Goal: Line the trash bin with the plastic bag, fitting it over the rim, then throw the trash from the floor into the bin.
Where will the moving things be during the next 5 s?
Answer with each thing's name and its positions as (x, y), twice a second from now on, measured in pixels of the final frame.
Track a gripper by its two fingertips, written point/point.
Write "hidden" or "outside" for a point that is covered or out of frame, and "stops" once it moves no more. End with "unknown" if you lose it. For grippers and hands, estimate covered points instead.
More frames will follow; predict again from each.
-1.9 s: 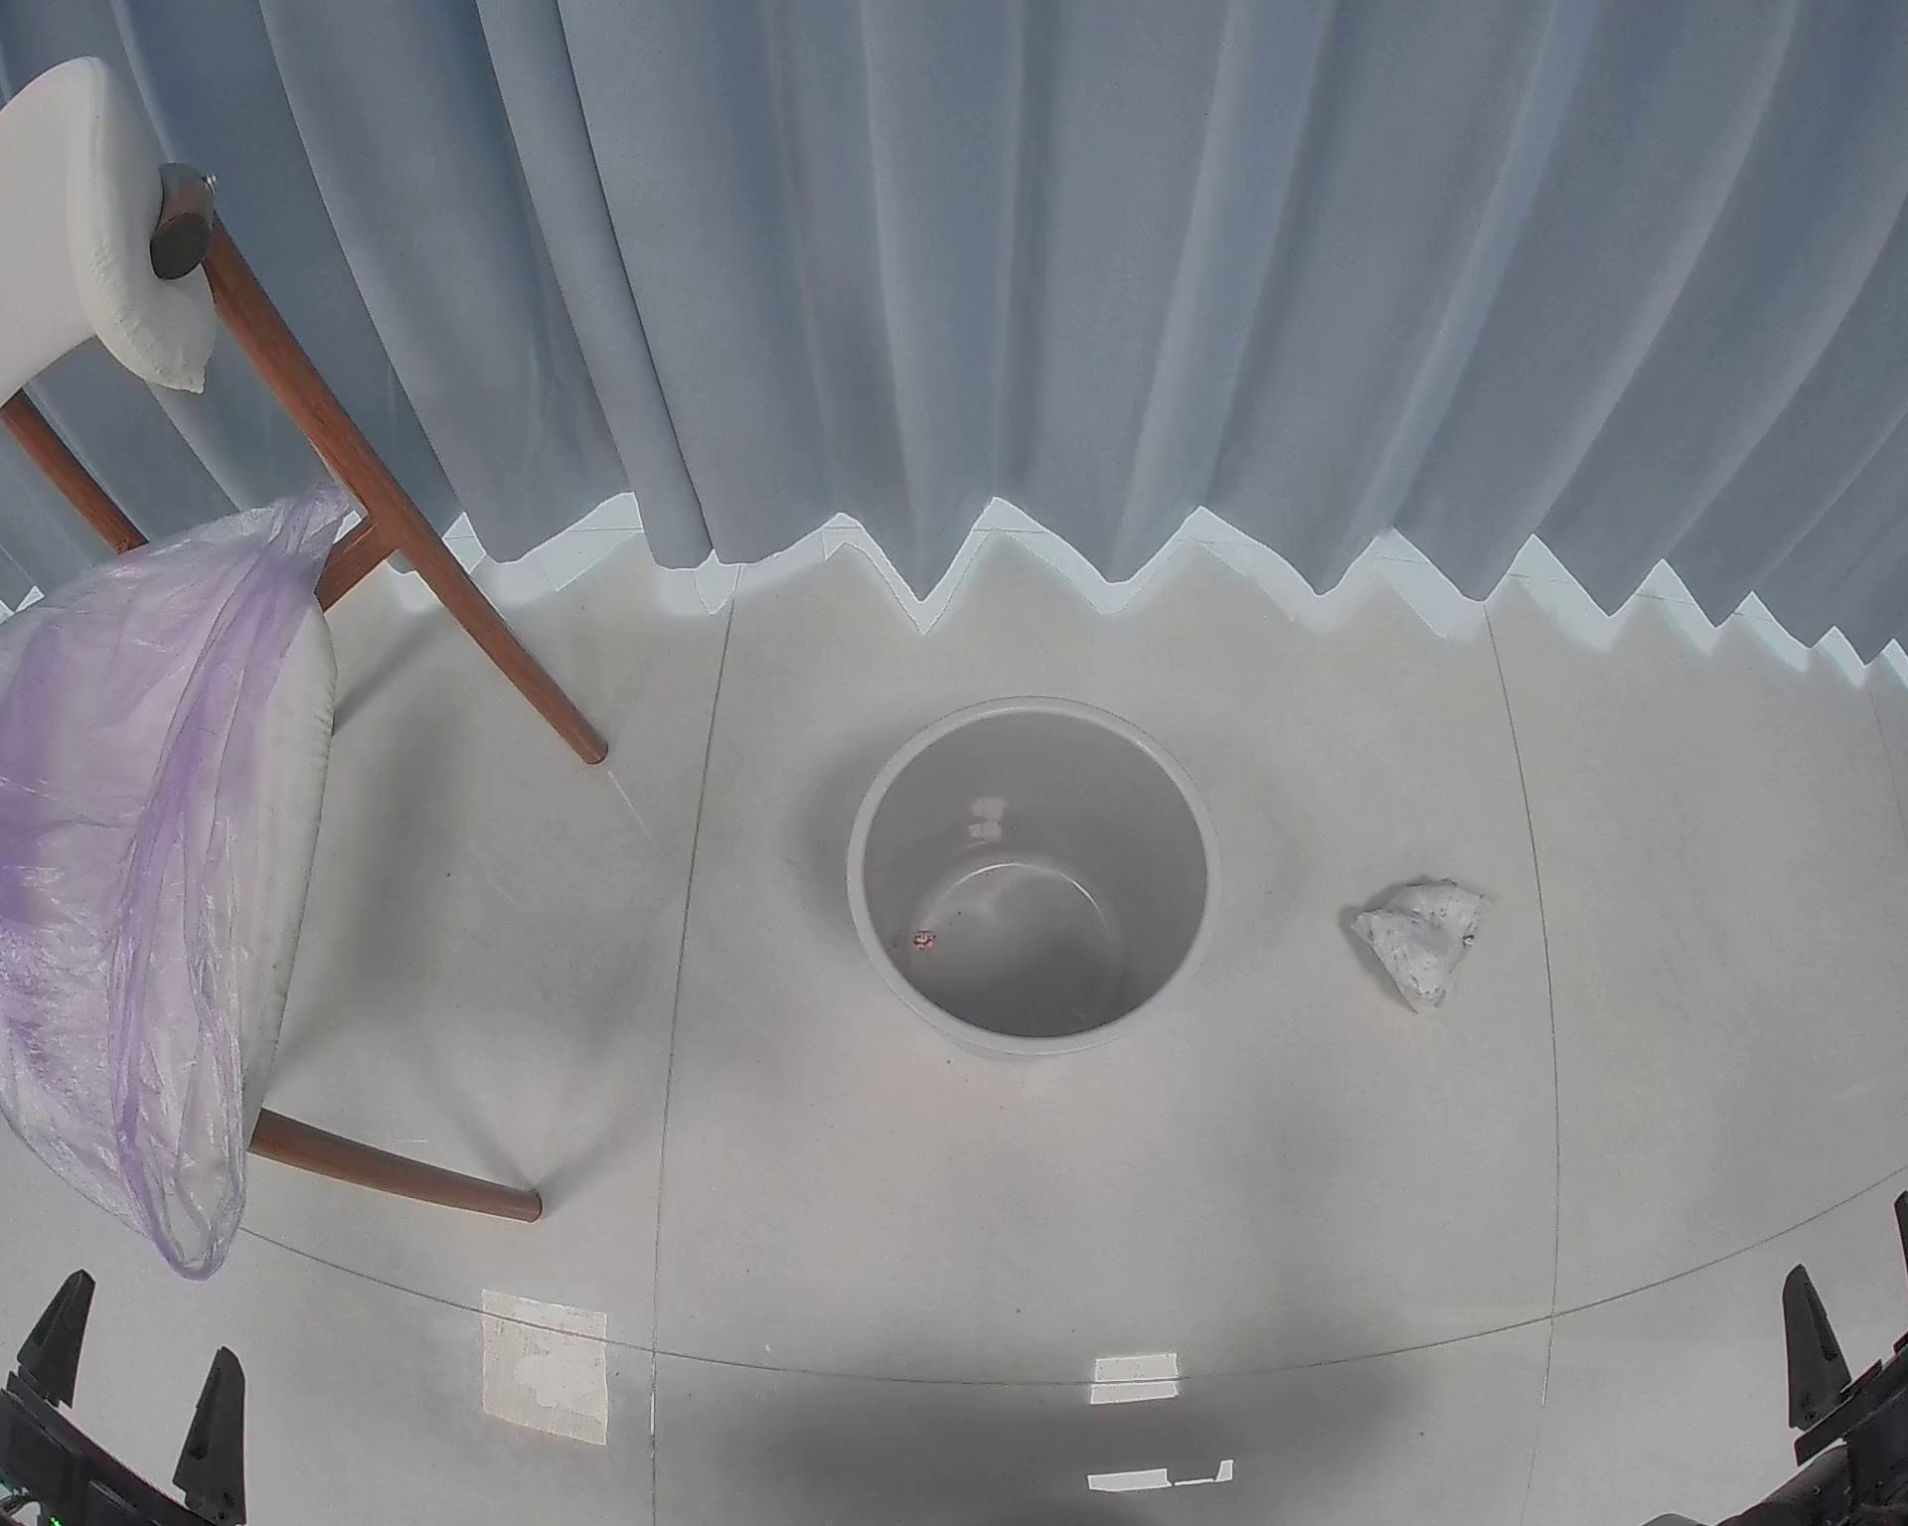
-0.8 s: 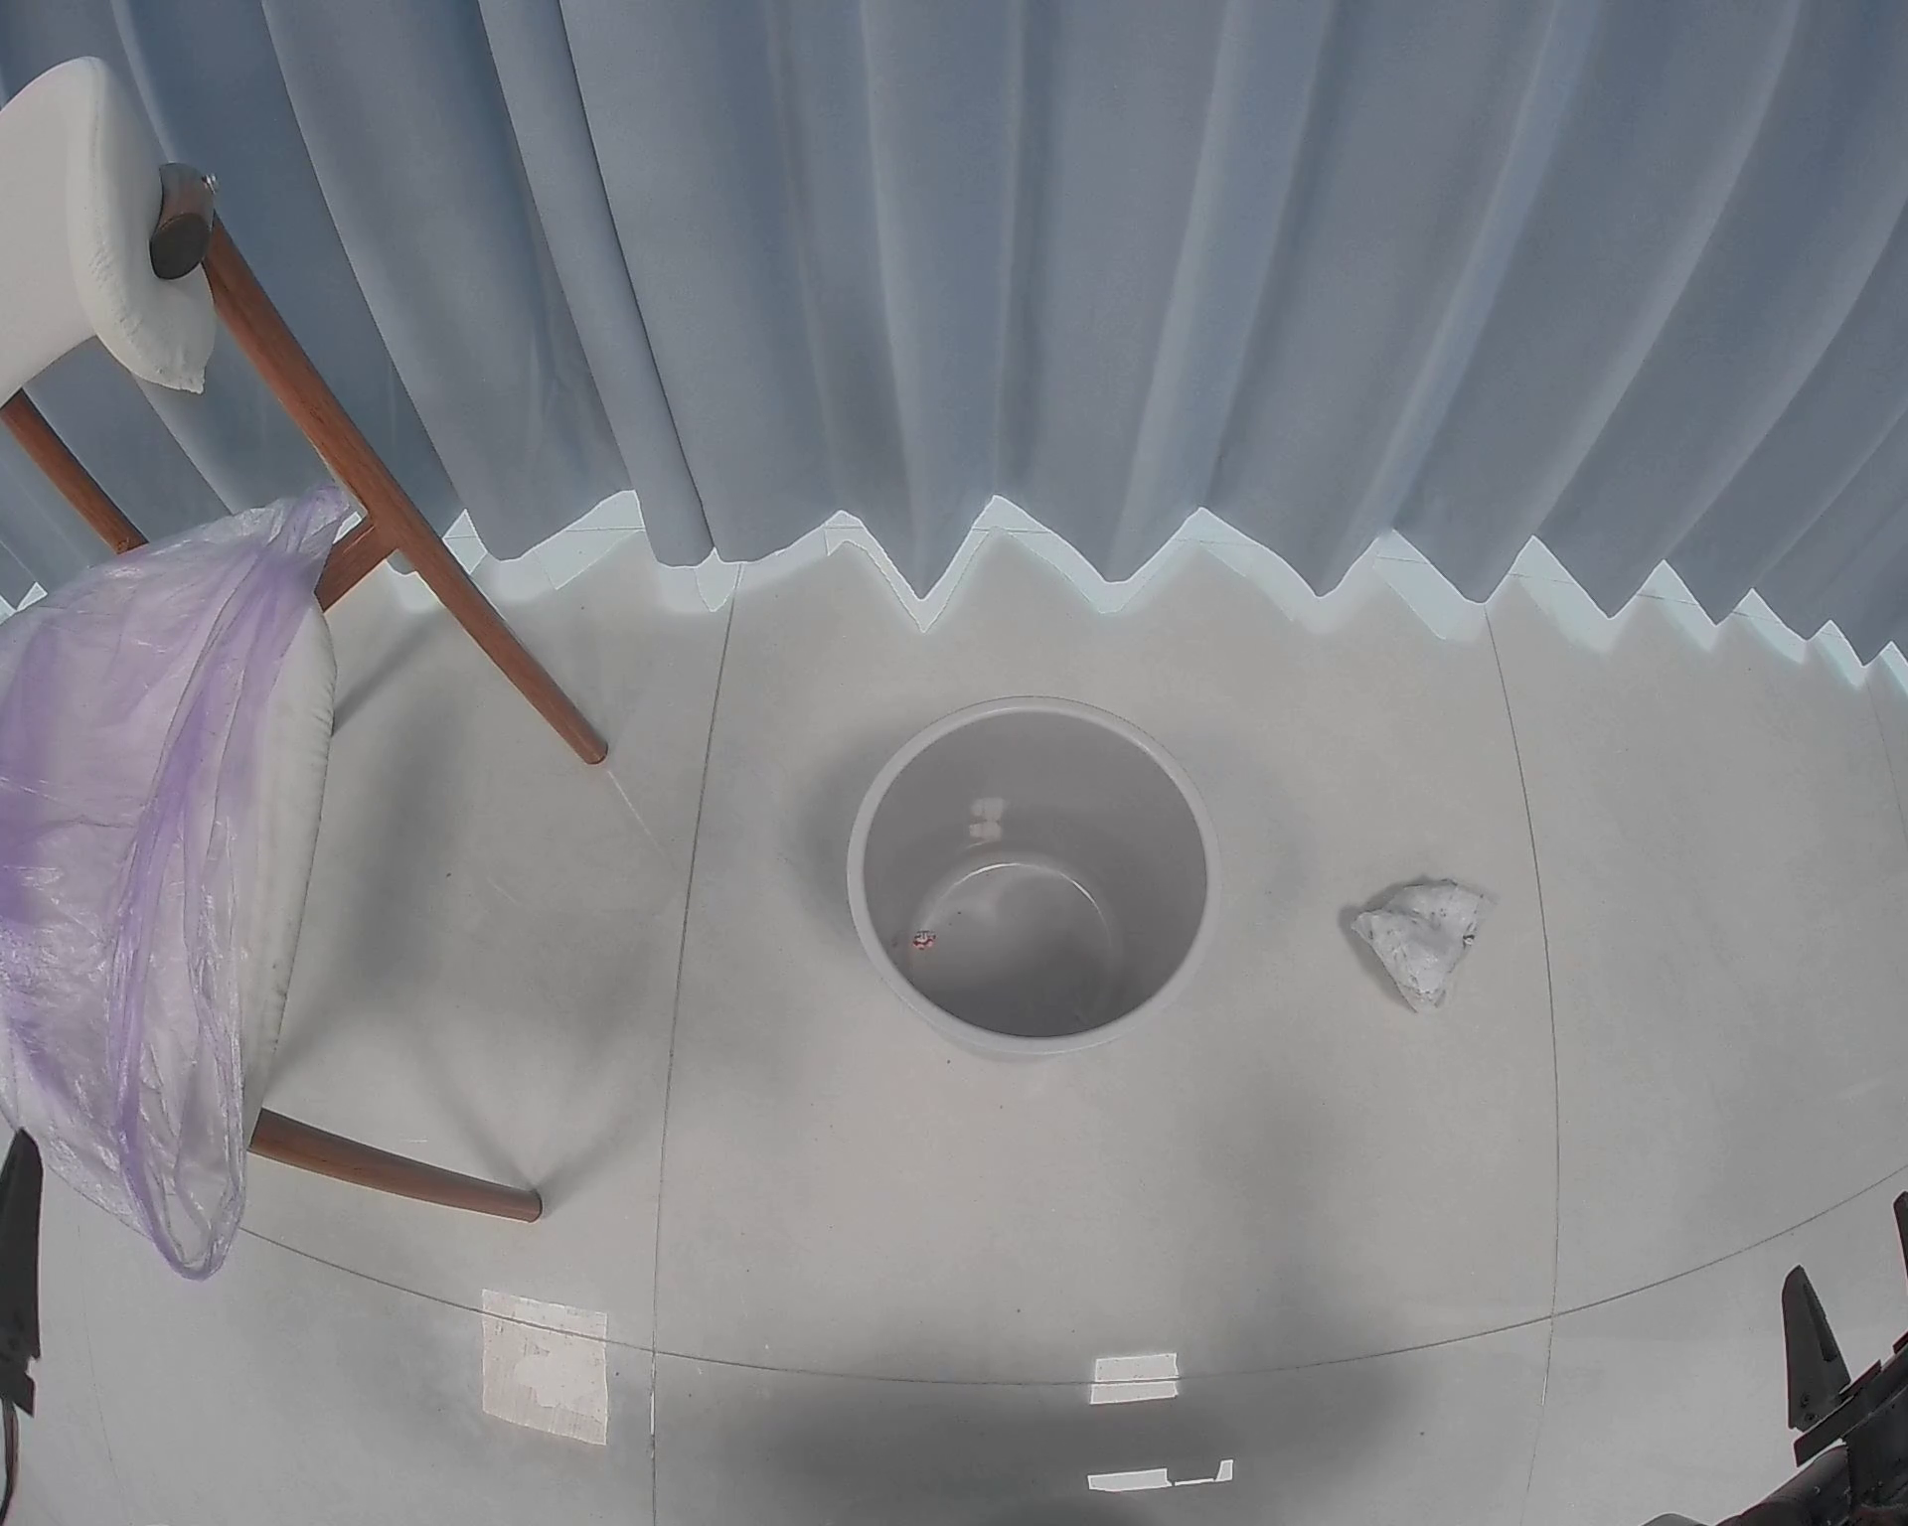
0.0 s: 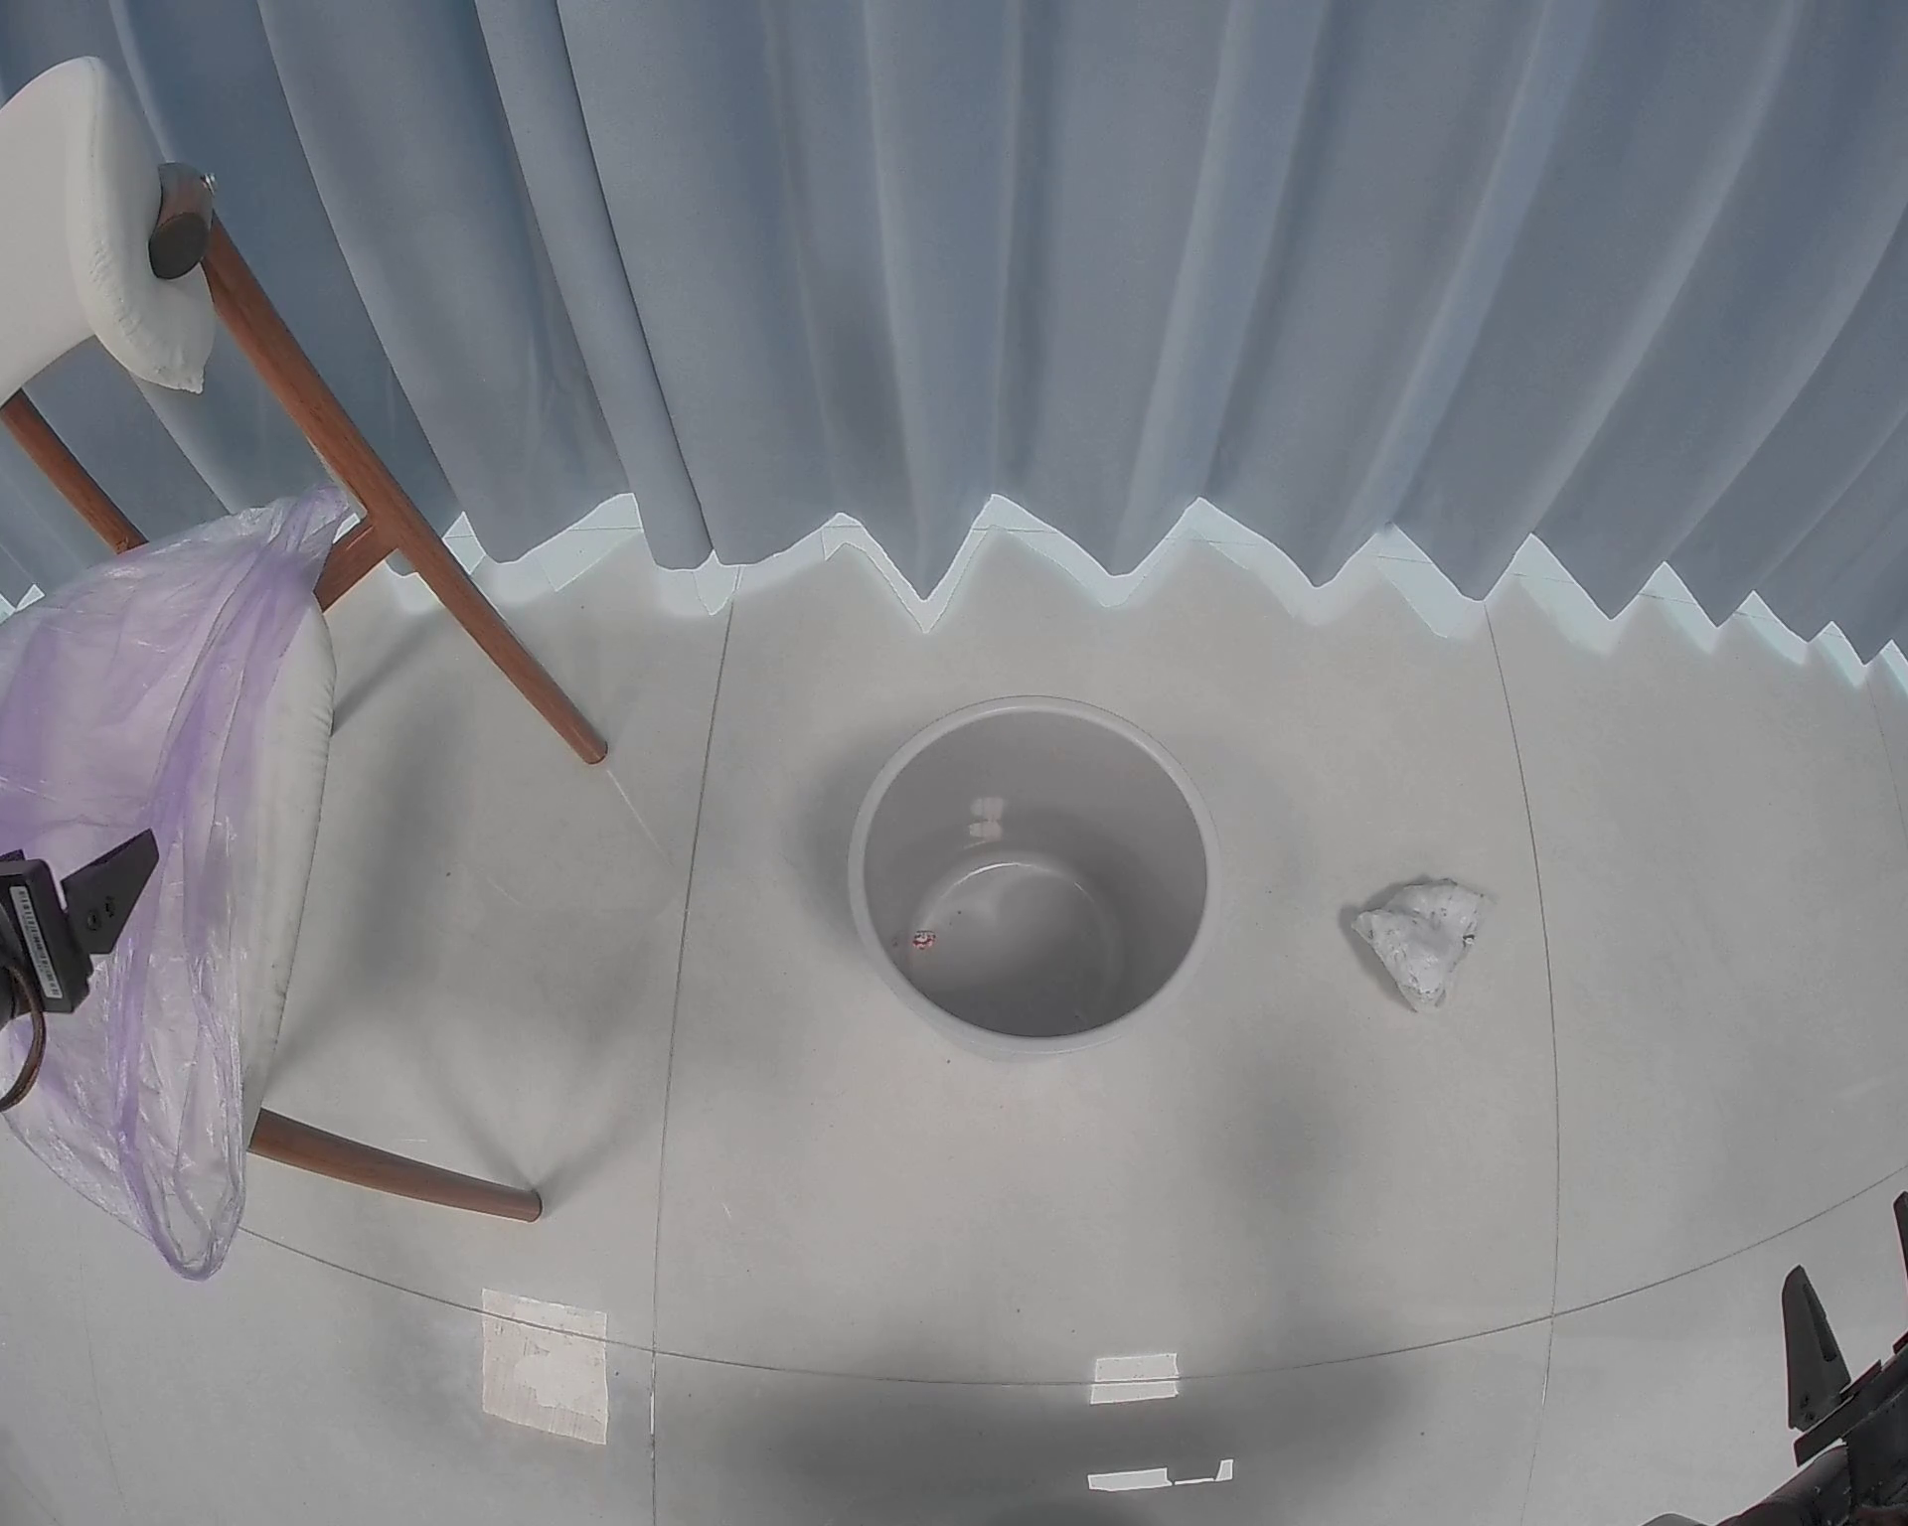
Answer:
purple plastic bag: (143, 858) (143, 858) (143, 858) (141, 857) (142, 851) (227, 840) (440, 806) (779, 756) (1036, 721) (1051, 753) (969, 787)
robot's left gripper: (23, 857)/(147, 844) (114, 824)/(243, 820) (132, 827)/(267, 841) (188, 843)/(232, 849) (174, 822)/(181, 823) (299, 794)/(305, 795) (526, 545)/(533, 545) (910, 455)/(919, 455) (1003, 514)/(1013, 515) (872, 629)/(880, 630) (765, 653)/(772, 655)

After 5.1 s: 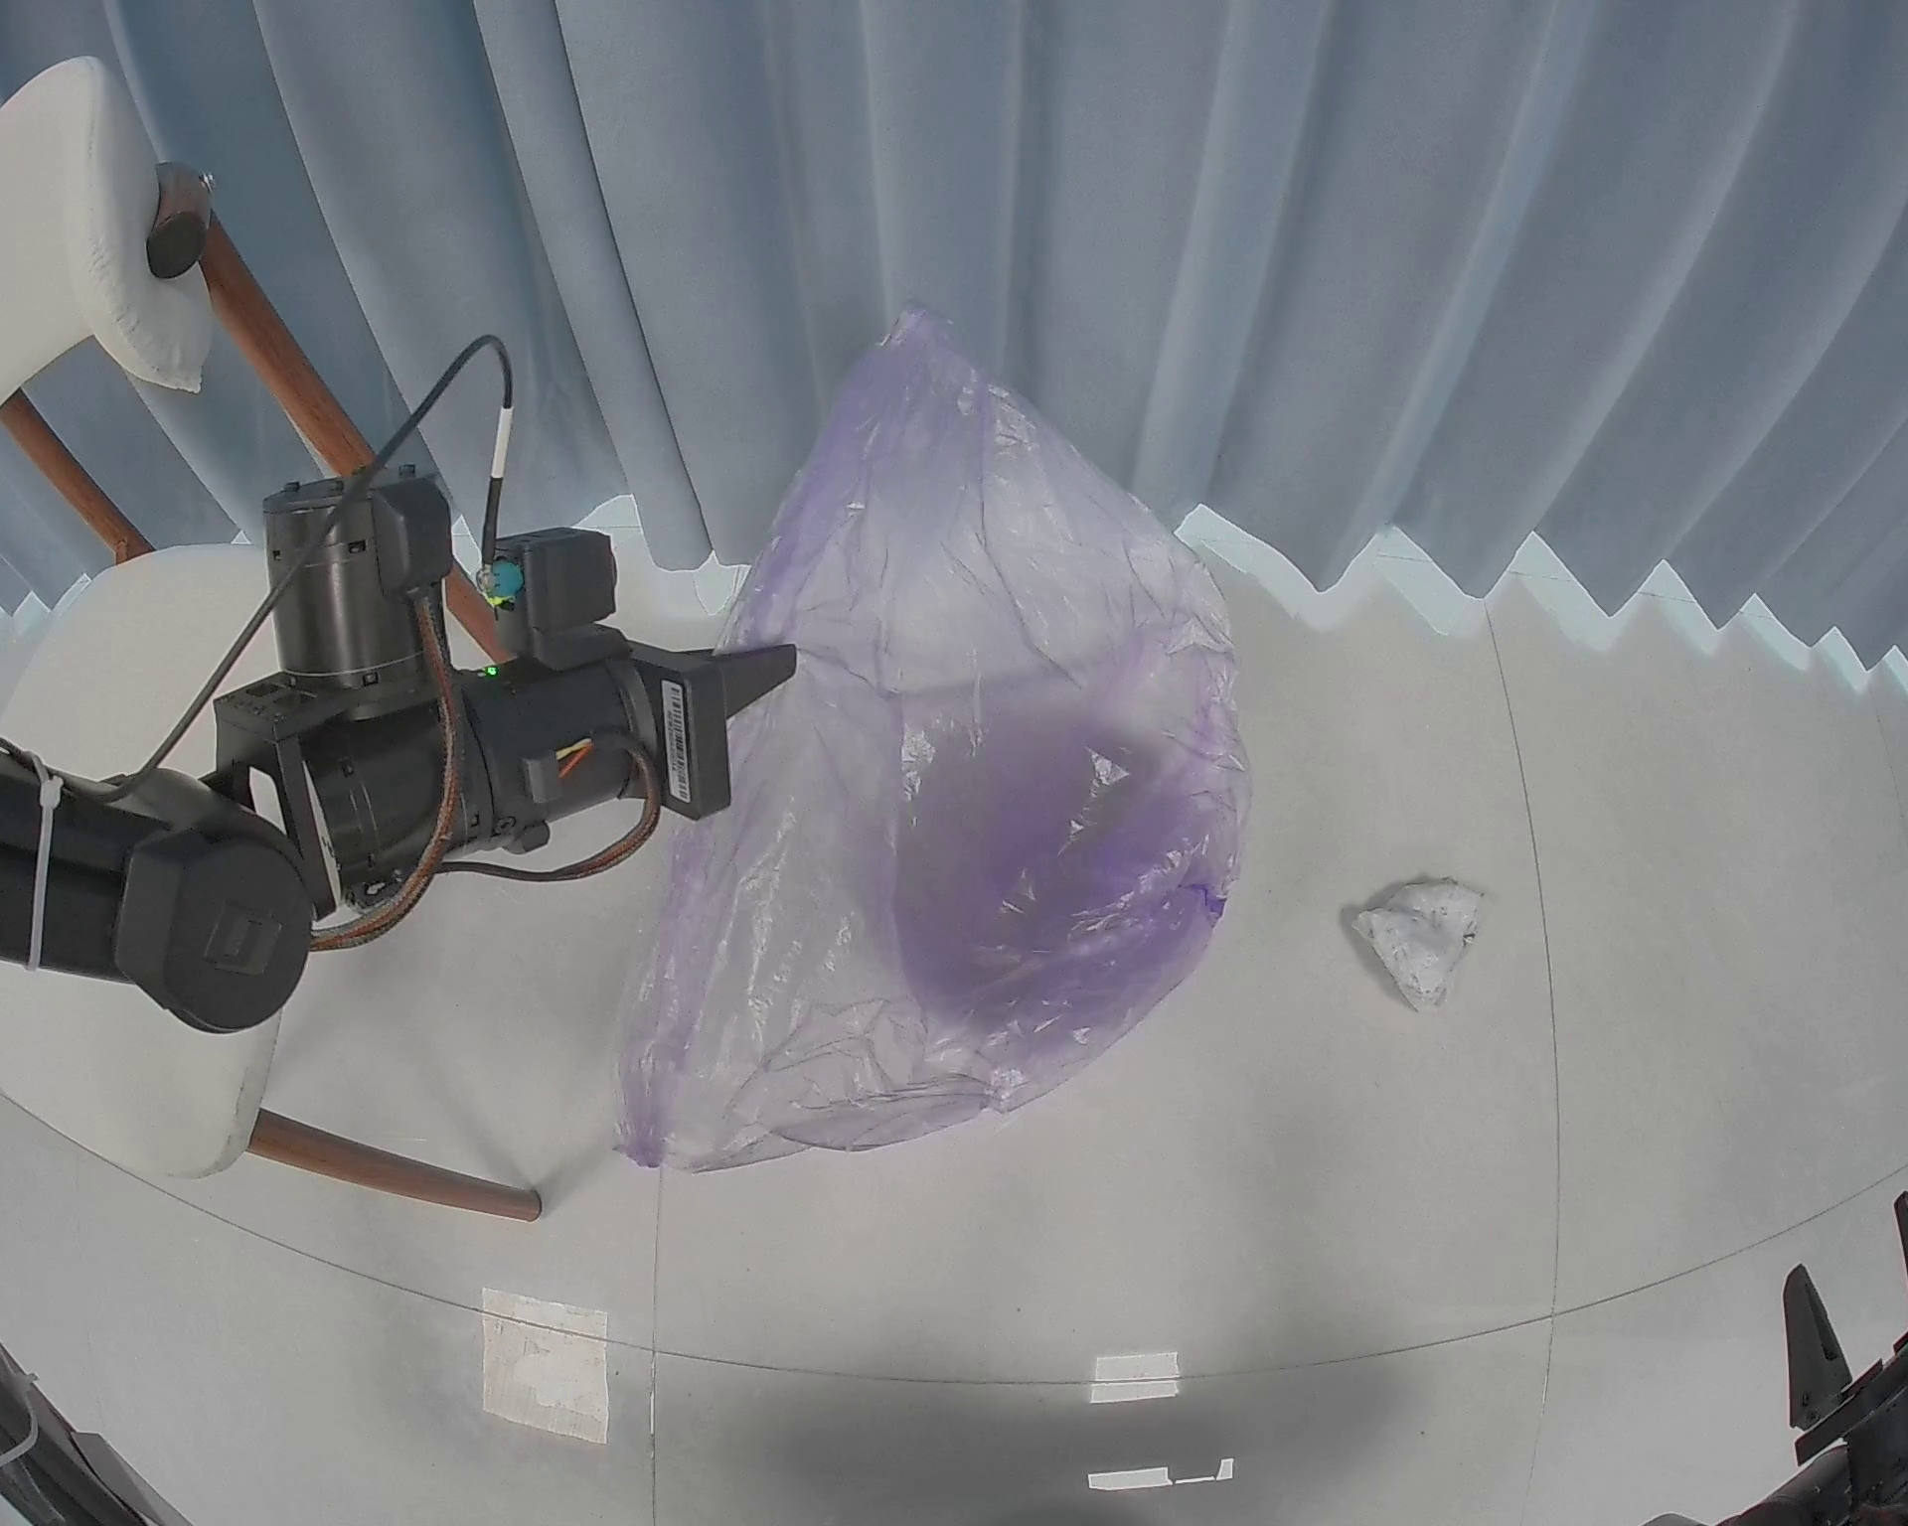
purple plastic bag: (951, 793) (960, 781) (933, 852) (945, 936) (948, 978) (933, 966) (915, 942) (916, 970) (917, 997) (919, 1021) (919, 1031)
gray trash bin: (1031, 876) (1031, 876) (1040, 957) (1046, 1040) stops
robot's left gripper: (780, 659)/(788, 662) (872, 659)/(880, 662) (912, 647)/(921, 651) (905, 812)/(915, 815) (931, 908)/(942, 912) (892, 881)/(903, 885) (880, 862)/(890, 866) (912, 888)/(922, 893) (955, 931)/(965, 935) (947, 935)/(957, 939) (957, 948)/(967, 953)
robot's right gripper: (1798, 1274)/(1898, 1209) (1798, 1274)/(1898, 1209) (1798, 1274)/(1898, 1209) (1797, 1275)/(1898, 1209) (1837, 1244)/outside (1741, 1146)/(1799, 1085) (1396, 1102)/(1428, 1090) (1148, 993)/(1156, 993) (1083, 988)/(1091, 987) (1034, 1042)/(1042, 1041) (1006, 1028)/(1014, 1026)

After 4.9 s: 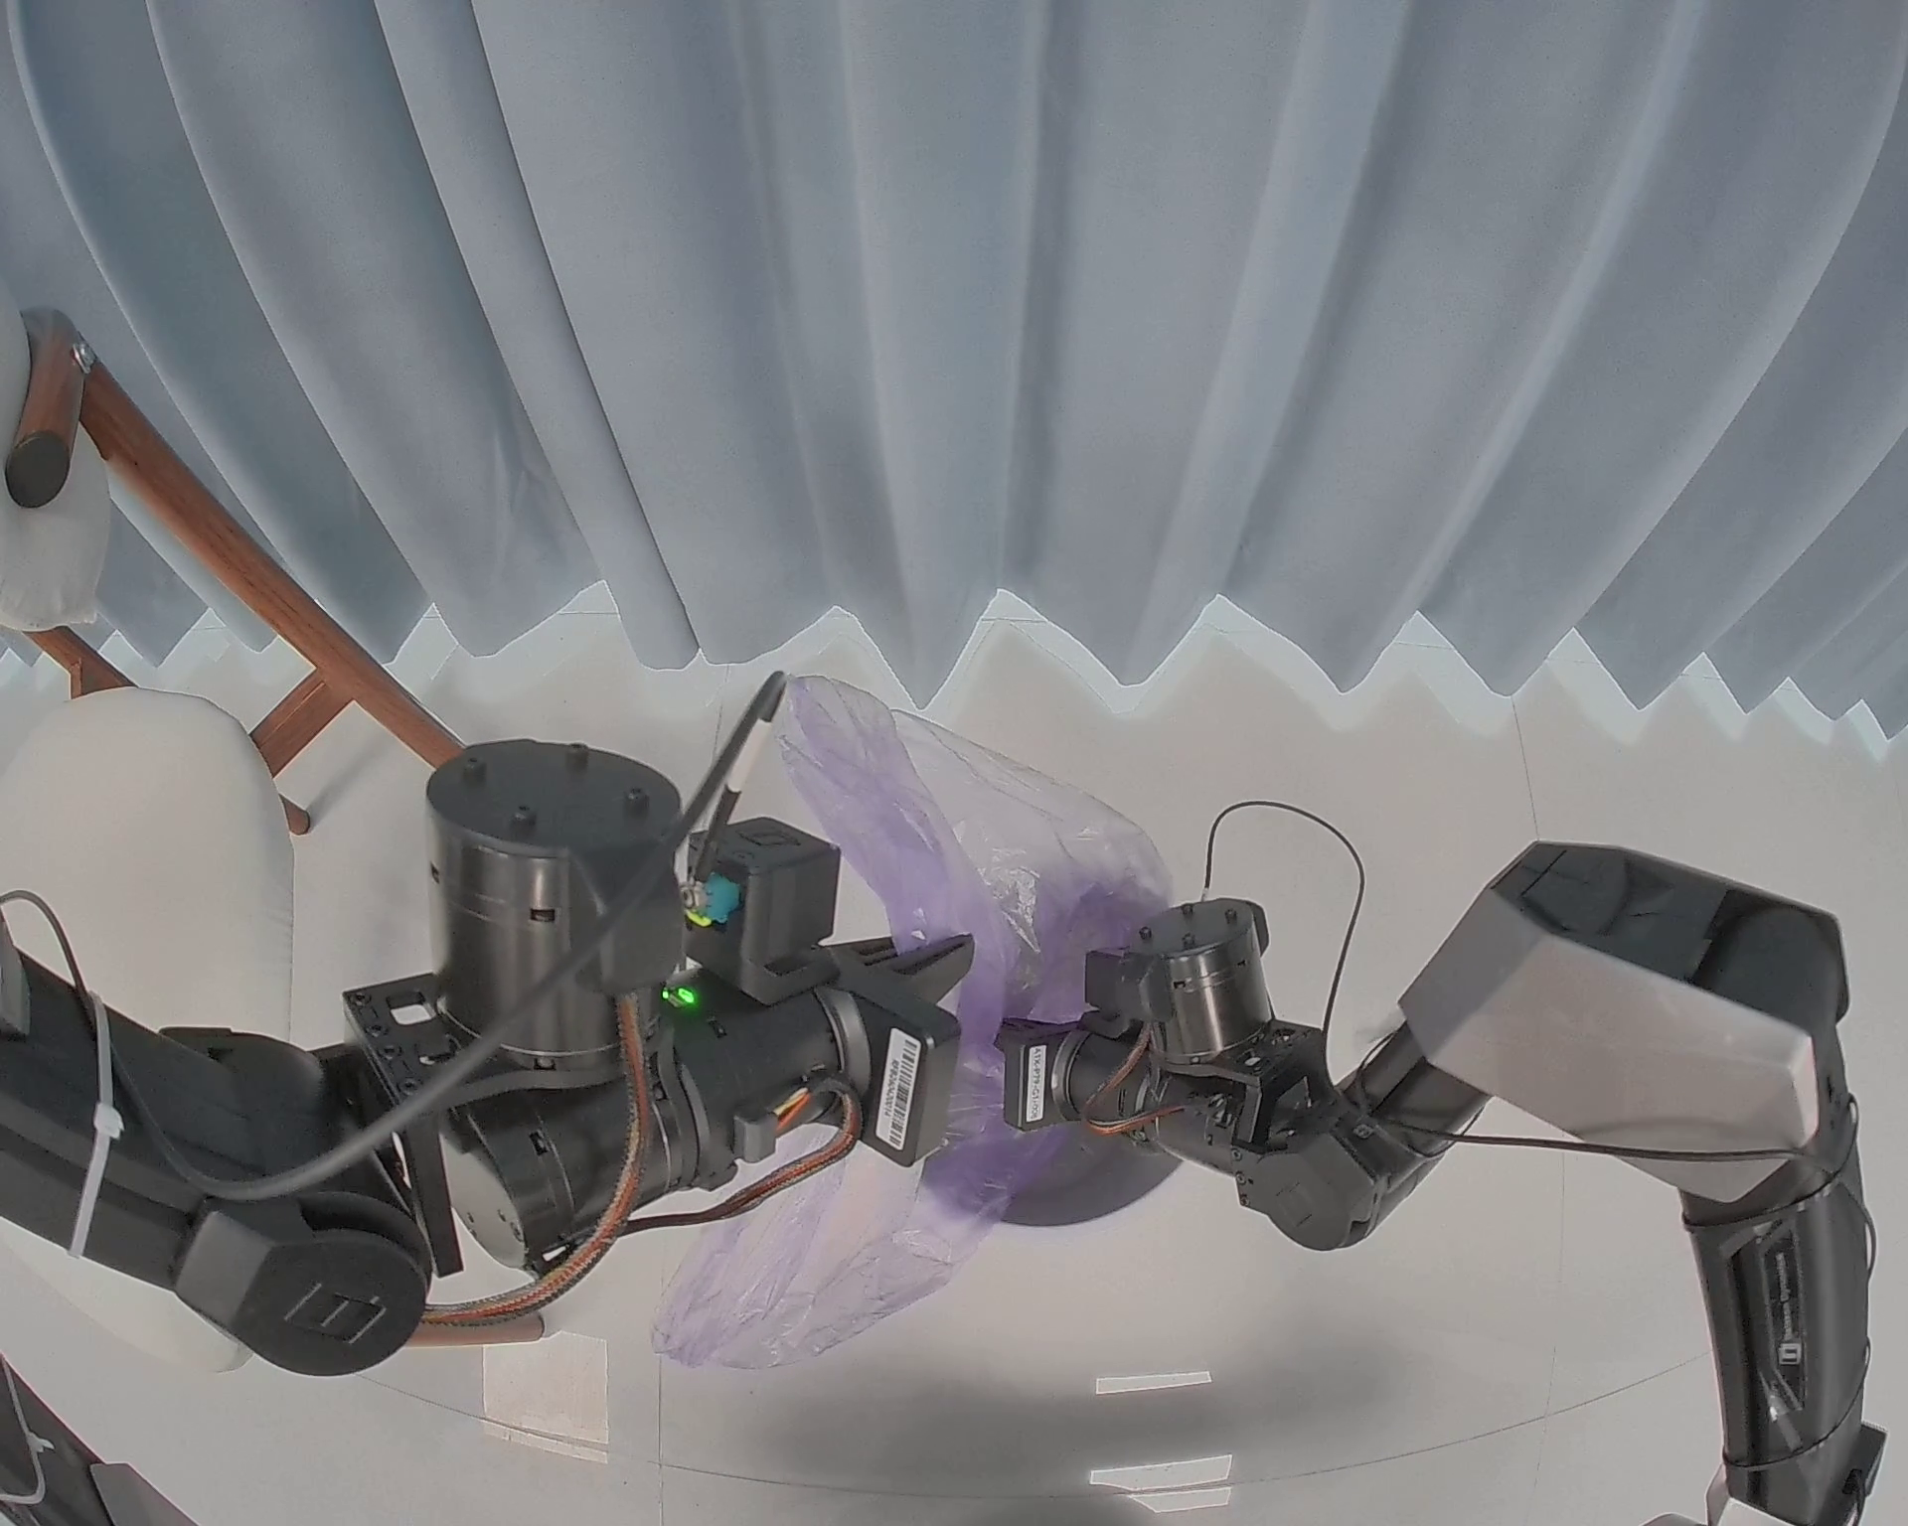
purple plastic bag: (921, 1028) (912, 1043) (959, 1056) (926, 1077) (918, 1072) (916, 1068) (918, 1065) (918, 1064) (955, 1039) (1001, 1008) (987, 1040)
robot's left gripper: (952, 945)/(962, 949) (994, 984)/(1004, 989) (1116, 1086)/(1125, 1092) (1070, 1092)/(1079, 1098) (956, 1010)/(966, 1015) (940, 991)/(950, 995) (955, 971)/(964, 975) (957, 969)/(966, 973) (958, 962)/(968, 966) (1009, 945)/(1018, 949) (934, 999)/(942, 1004)
robot's right gripper: (1006, 1037)/(1013, 1035) (1153, 886)/(1161, 887) (1233, 739)/(1239, 740) (1092, 890)/(1099, 890) (1090, 1012)/(1097, 1010) (1064, 1106)/(1071, 1103) (1010, 1282)/(1017, 1278) (844, 1355)/(851, 1350) (876, 1243)/(884, 1241) (1081, 1065)/(1089, 1065) (1105, 1207)/(1113, 1204)

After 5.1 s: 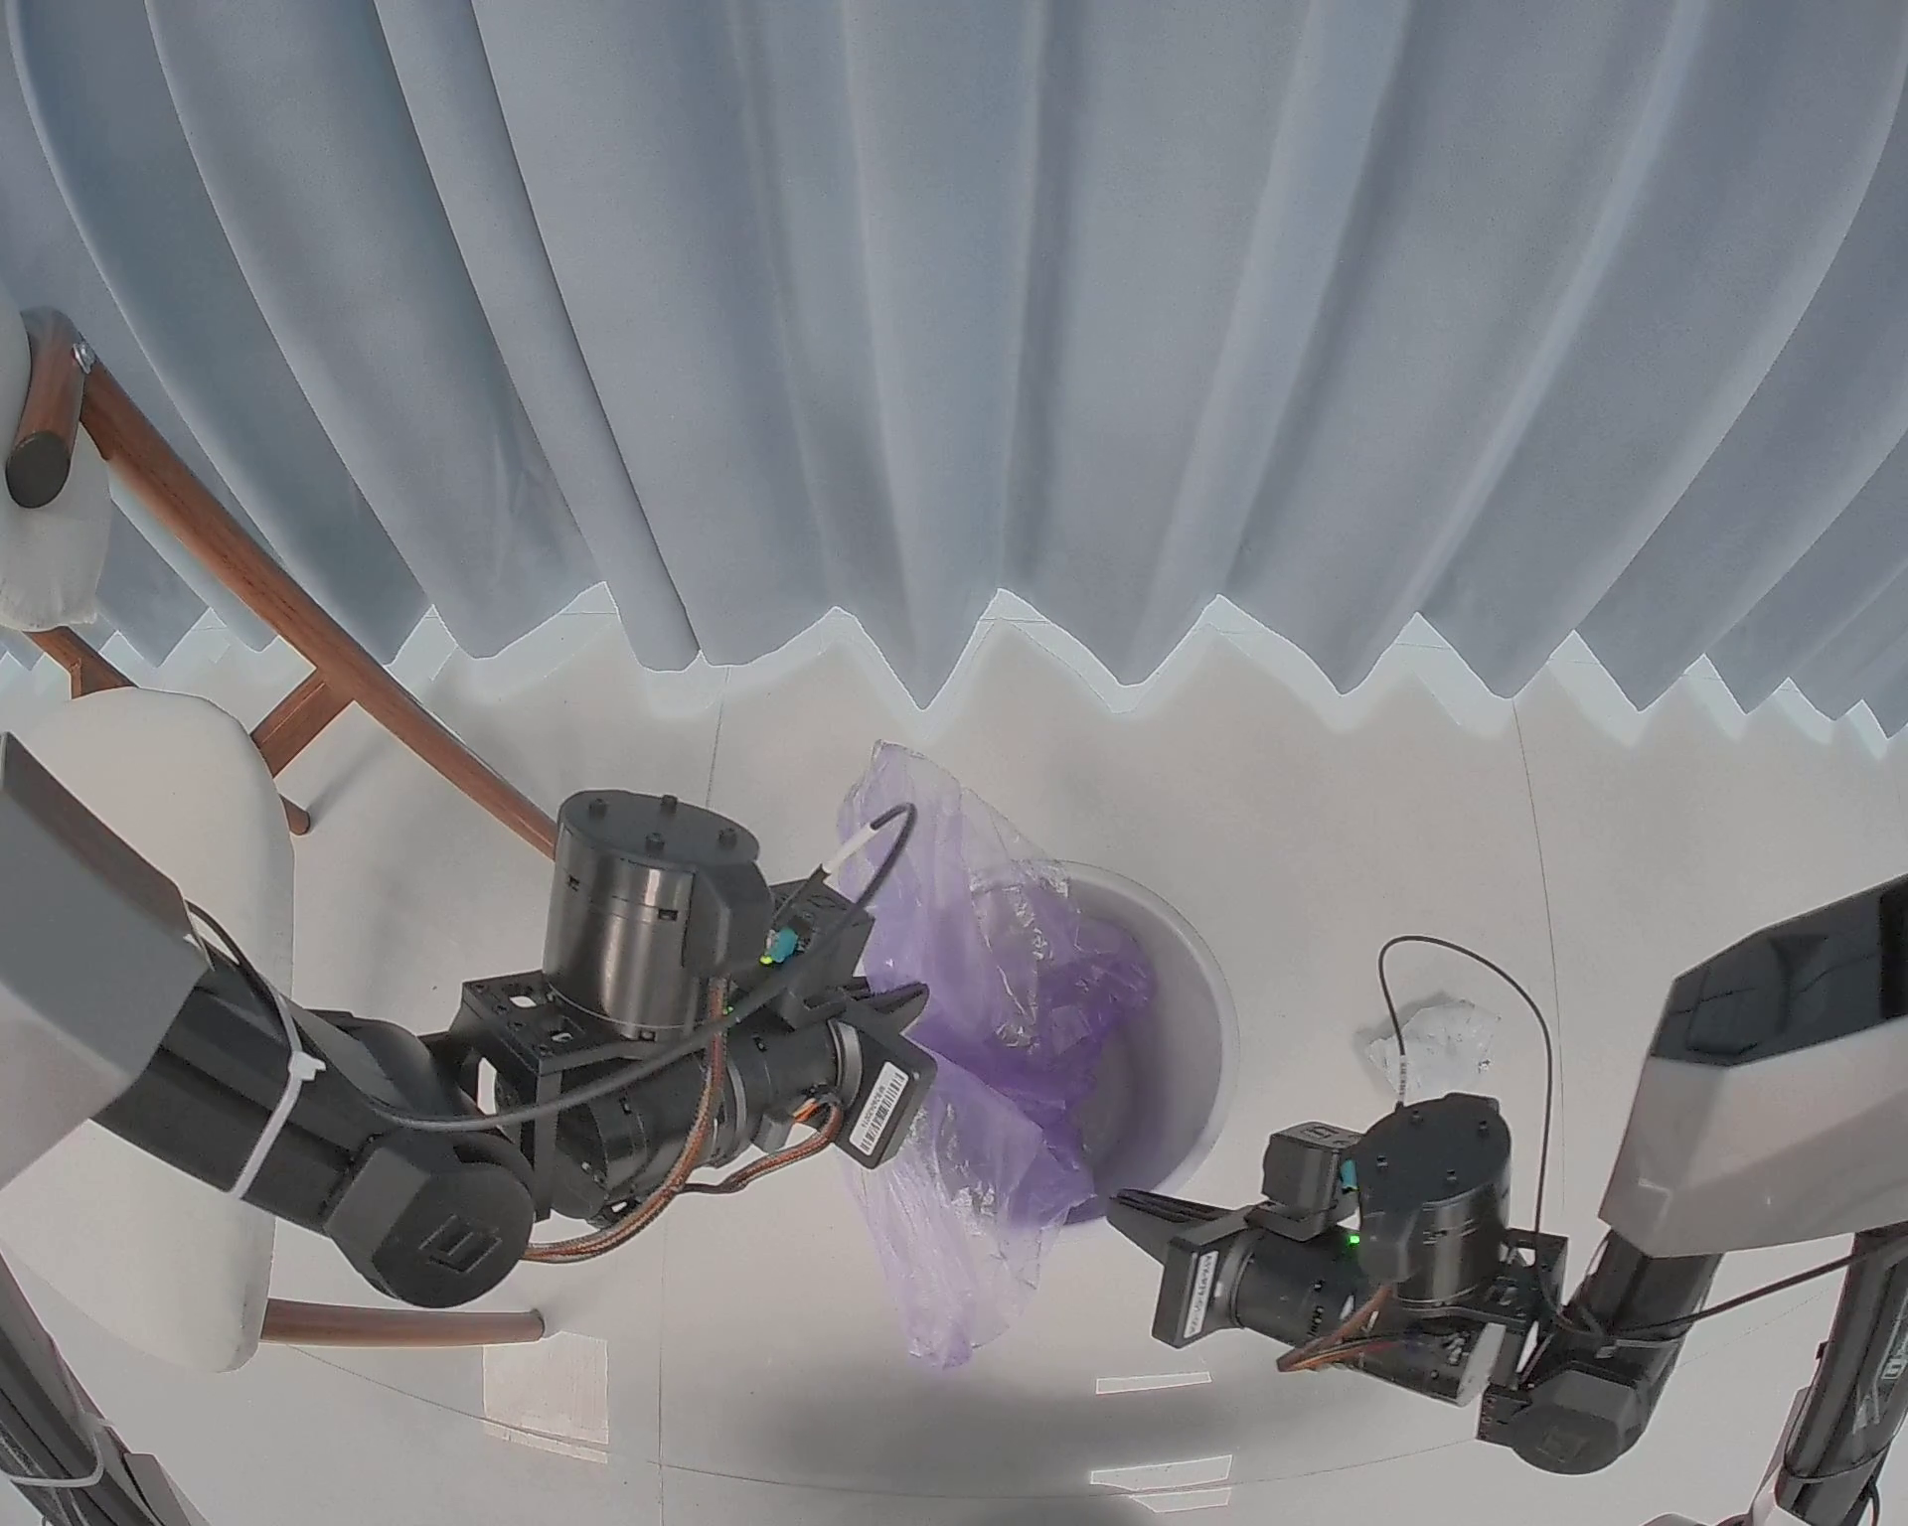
purple plastic bag: (981, 1049) (990, 1055) (1000, 1065) (1008, 1073) (1013, 1073) (1014, 1071) (1014, 1067) (1013, 1065) (1008, 1078) stops
robot's left gripper: (910, 990)/(918, 995) (980, 1016)/(987, 1022) (993, 1138)/(997, 1147) (1003, 1227)/(1004, 1236) (1003, 1220)/(1005, 1230) (1002, 1220)/(1005, 1229) (998, 1211)/(1002, 1219) (946, 1140)/(1034, 1269) (787, 1081)/(952, 1201) (756, 1162)/(893, 1284) (753, 1105)/(869, 1204)
robot's right gripper: (1121, 1213)/(1129, 1211) (1331, 1129)/(1337, 1127) (1380, 983)/(1385, 984) (1119, 1024)/(1239, 1035) (1000, 1077)/(1138, 1064) (988, 1012)/(1095, 1011) (1061, 998)/(1069, 998) (1085, 985)/(1093, 985) (1163, 1046)/(1170, 1045) (1192, 1042)/(1199, 1042) (1212, 1027)/(1219, 1026)

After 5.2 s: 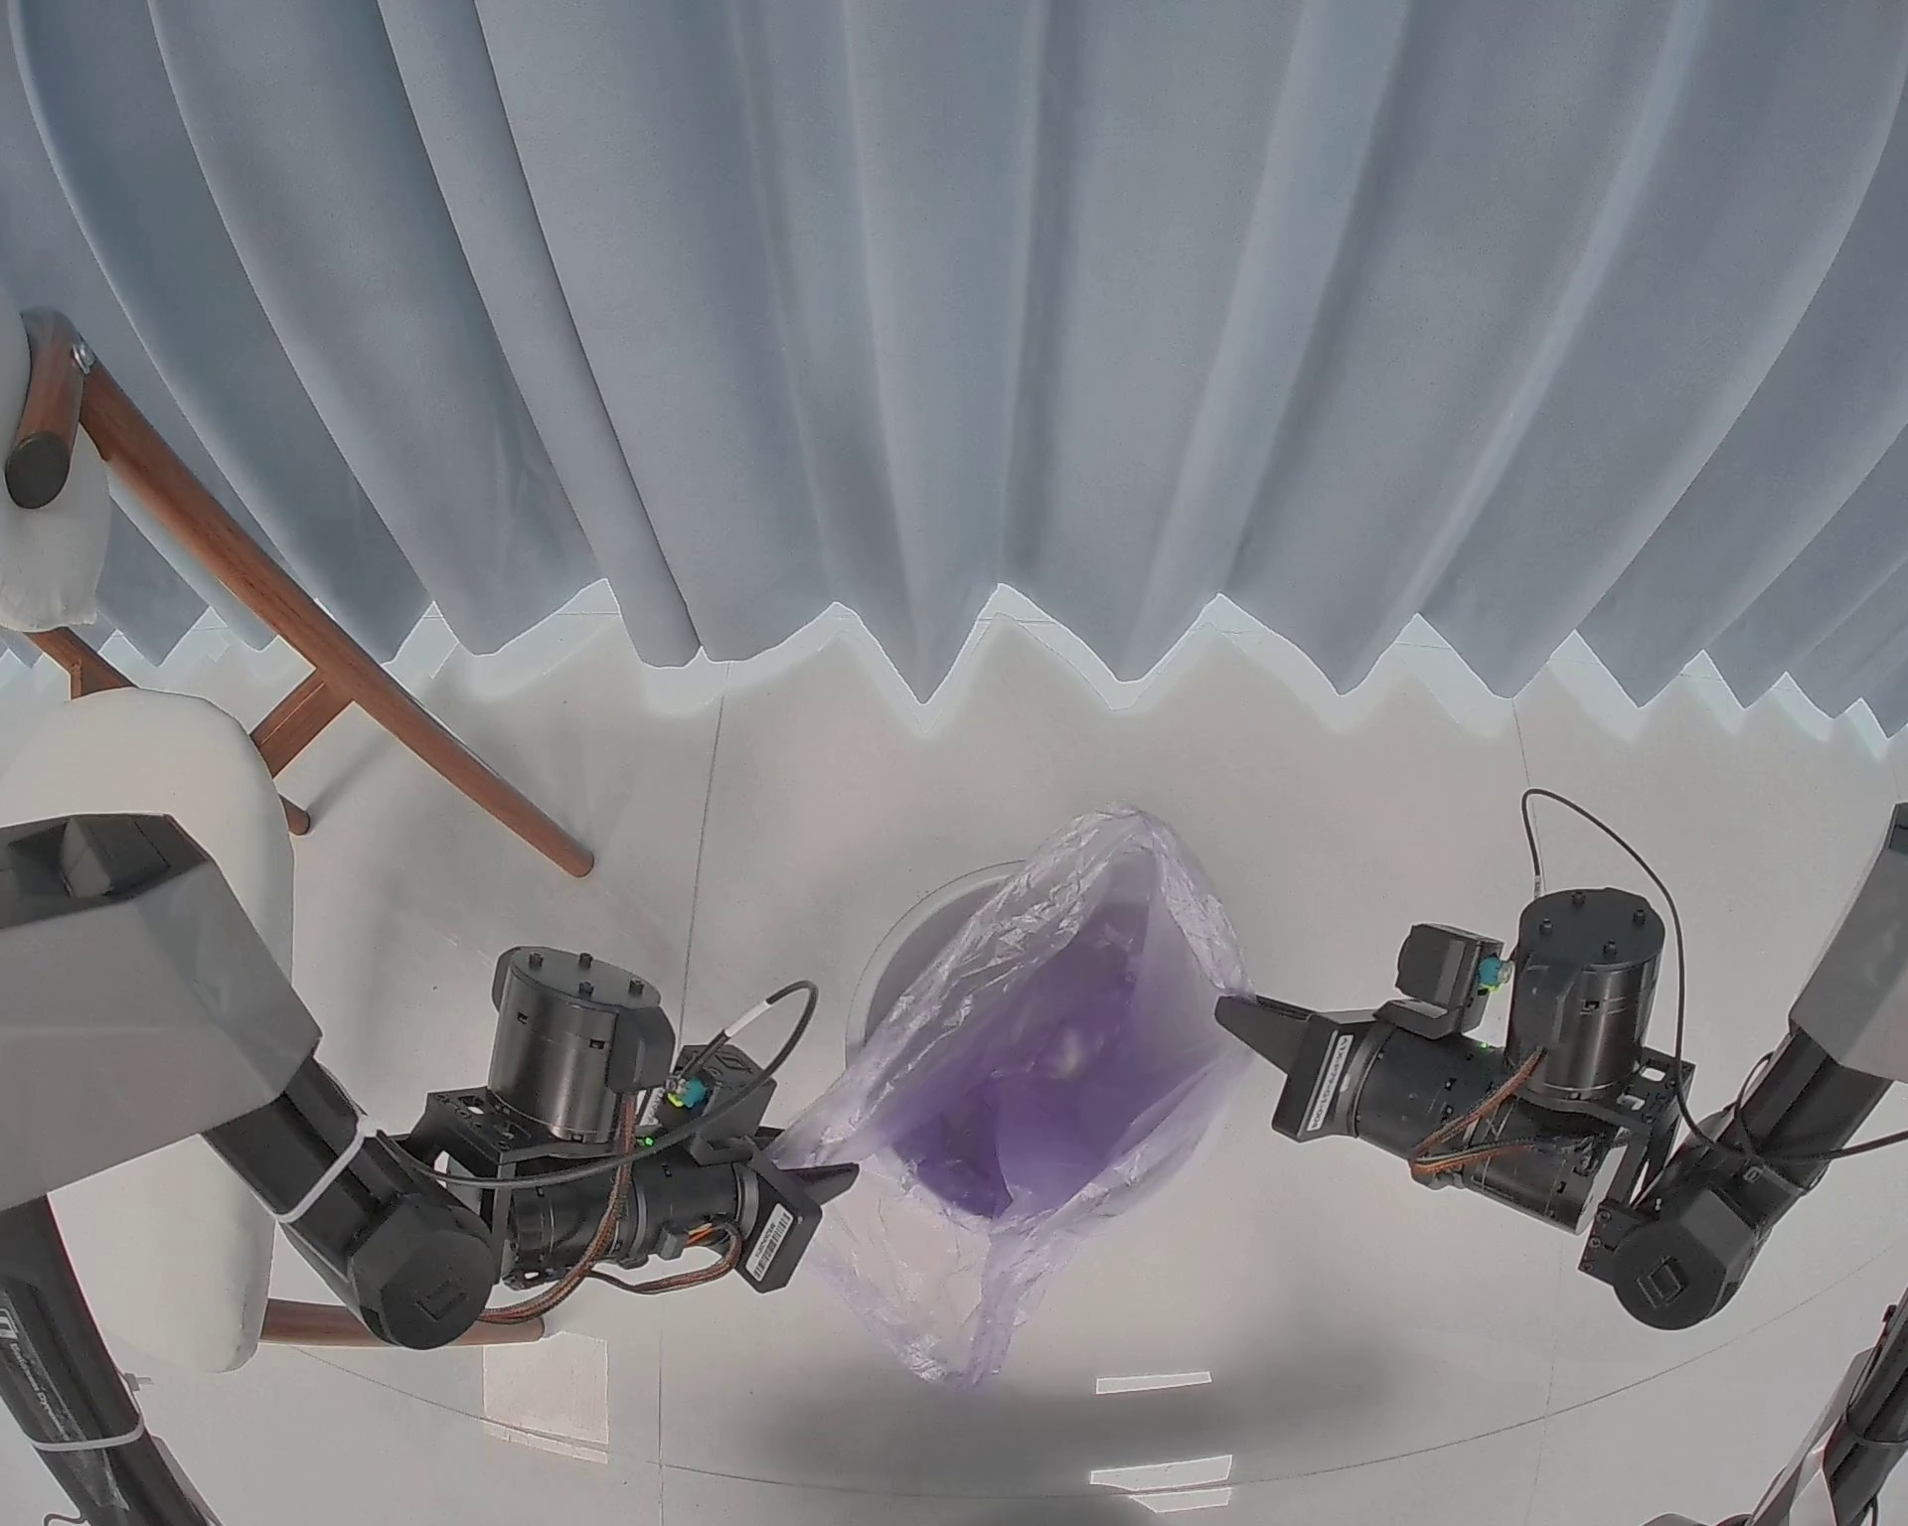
purple plastic bag: (1020, 1085) (1067, 1033) (1069, 977) (1064, 976) (1059, 990) (1043, 953) (1042, 985) (1048, 1011) (1053, 1030) (1046, 1036) (1035, 1034)
robot's left gripper: (817, 1143)/(848, 1170) (881, 1007)/(888, 1010) (898, 911)/(905, 910) (862, 884)/(869, 882) (844, 947)/(850, 944) (831, 870)/(836, 866) (804, 949)/(810, 945) (781, 1071)/(787, 1068) (801, 1074)/(814, 1068) (703, 1069)/(829, 1008) (603, 1047)/(737, 973)
robot's right gripper: (1229, 1013)/(1236, 1013) (1328, 916)/(1334, 917) (1318, 827)/(1324, 830) (1299, 811)/(1305, 814) (1289, 856)/(1295, 857) (1260, 830)/(1266, 831) (1256, 878)/(1262, 878) (1283, 922)/(1288, 923) (1289, 934)/(1298, 934) (1265, 892)/(1356, 908) (1367, 892)/(1453, 923)

